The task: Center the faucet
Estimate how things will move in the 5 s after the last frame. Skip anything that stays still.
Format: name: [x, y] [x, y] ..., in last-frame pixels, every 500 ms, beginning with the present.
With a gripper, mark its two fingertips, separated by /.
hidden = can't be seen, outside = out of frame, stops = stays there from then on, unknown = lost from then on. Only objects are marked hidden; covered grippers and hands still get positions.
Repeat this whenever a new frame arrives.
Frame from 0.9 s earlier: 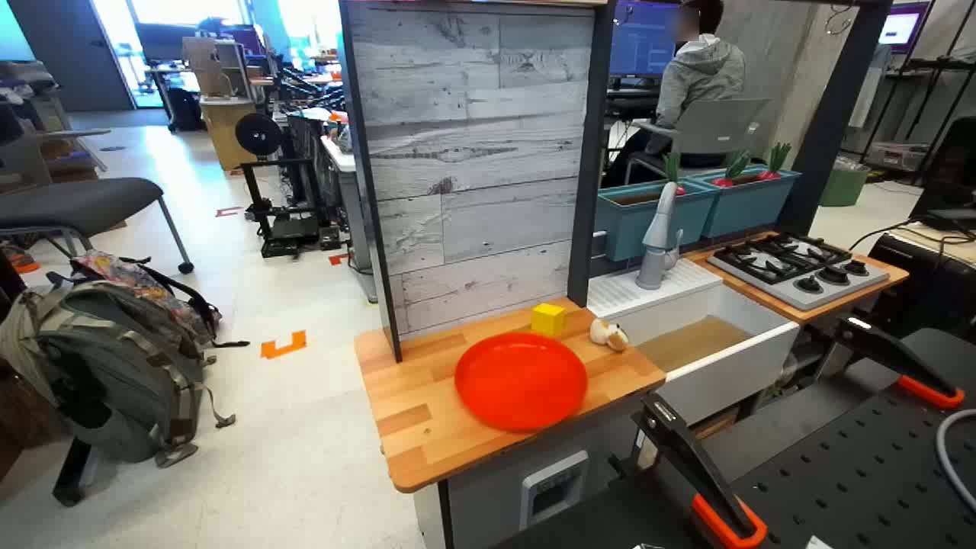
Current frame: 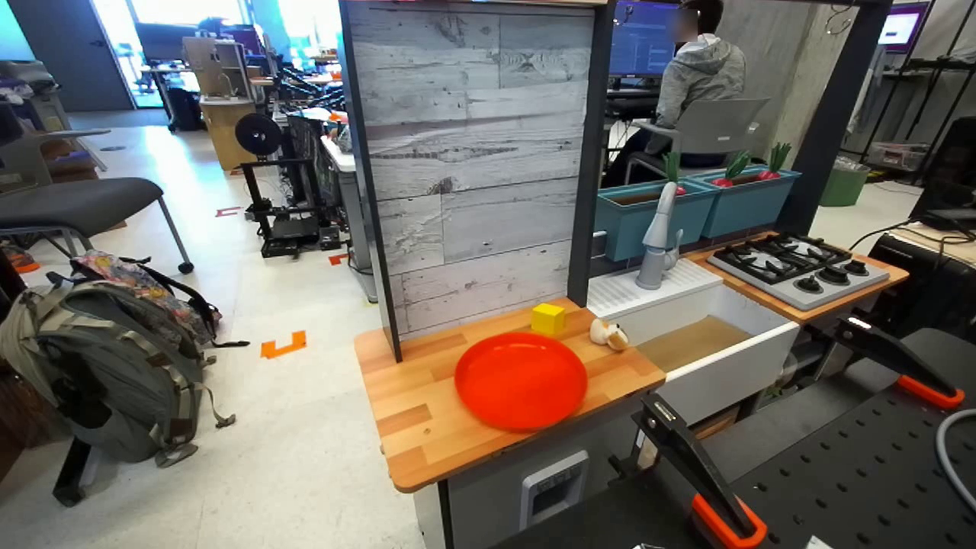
gripper: outside outside outside outside outside outside [814, 10]/outside [745, 96]/[674, 82] [733, 114]/[665, 102] [716, 153]/[653, 143] [708, 189]/[648, 180]

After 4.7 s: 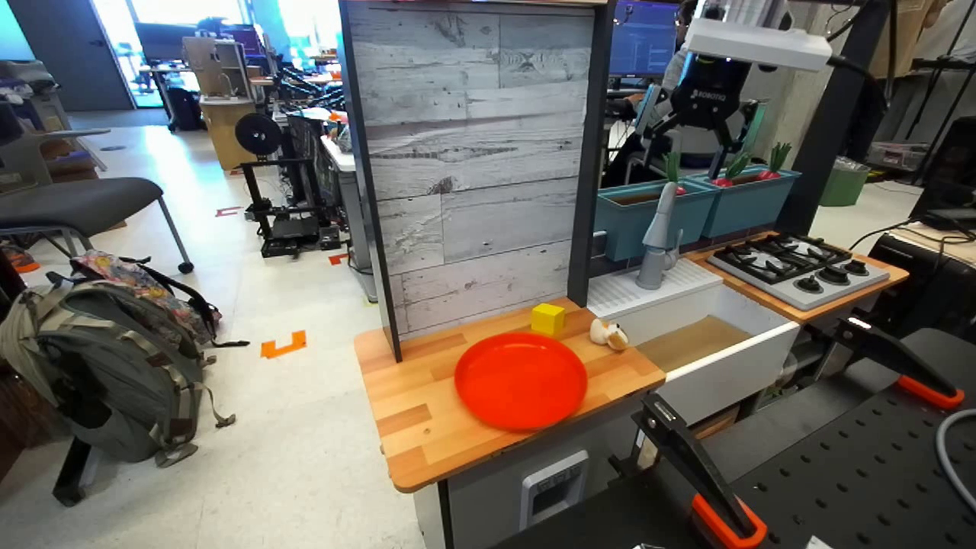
gripper: [710, 179]/[649, 169] [709, 192]/[651, 183] [704, 205]/[648, 197] [686, 215]/[655, 211] [675, 216]/[661, 214] [693, 217]/[680, 217] [705, 216]/[693, 218] [721, 210]/[700, 217] [742, 207]/[697, 222] [719, 210]/[672, 219] unknown

